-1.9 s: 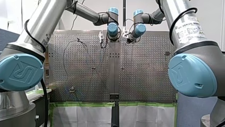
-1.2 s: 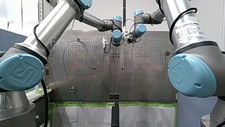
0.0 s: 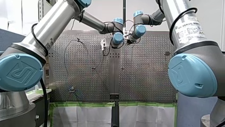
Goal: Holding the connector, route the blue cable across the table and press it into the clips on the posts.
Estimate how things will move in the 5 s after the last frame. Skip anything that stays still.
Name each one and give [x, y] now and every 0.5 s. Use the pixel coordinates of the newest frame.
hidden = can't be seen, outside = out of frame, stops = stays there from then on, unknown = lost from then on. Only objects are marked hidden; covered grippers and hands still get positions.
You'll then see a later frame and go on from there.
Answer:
blue cable with connector: [88, 60] [88, 60] [88, 60] [90, 61] [91, 62] [93, 63] [94, 64] [94, 64] stops
robot's left gripper: [114, 45] [114, 41] [113, 45] [113, 50] [111, 63] [111, 71] [112, 74] [113, 70] [115, 71] [114, 68] [113, 67]
robot's right gripper: [128, 42] [128, 44] [128, 47] [128, 54] [130, 59] [131, 64] [133, 71] [134, 70] [137, 69] [139, 69] [140, 67]

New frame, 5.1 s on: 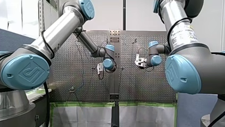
robot's left gripper: [113, 68] [115, 69] [119, 67] [127, 64] [130, 65] [131, 71] [131, 72] [133, 68] [131, 76] [133, 75] [133, 68]
robot's right gripper: [140, 66] [144, 67] [146, 67] [148, 67] stops

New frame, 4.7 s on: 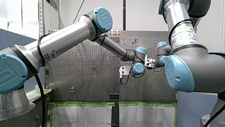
blue cable with connector: [98, 64] [98, 63] [98, 64] [98, 64] [99, 63] [99, 62] [99, 60] [100, 58] stops
robot's left gripper: [134, 72] [132, 69] [130, 74] [132, 70] [132, 68] [132, 62] [133, 52] [132, 47] [130, 46] [128, 44] [127, 43]
robot's right gripper: [148, 67] [148, 67] [148, 67] [147, 67] [147, 64] [147, 55] [147, 45] [146, 38] [145, 38] [145, 38] [146, 39]

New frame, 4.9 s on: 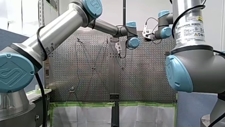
robot's left gripper: [128, 43] [127, 43] [129, 46] [129, 47] [131, 42] [127, 35] [121, 35] [120, 49] [124, 67] [122, 73] [114, 77]

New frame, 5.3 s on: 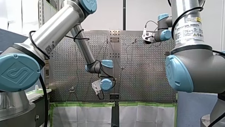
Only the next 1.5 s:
robot's left gripper: [110, 79] [102, 81] [97, 82] [97, 82]

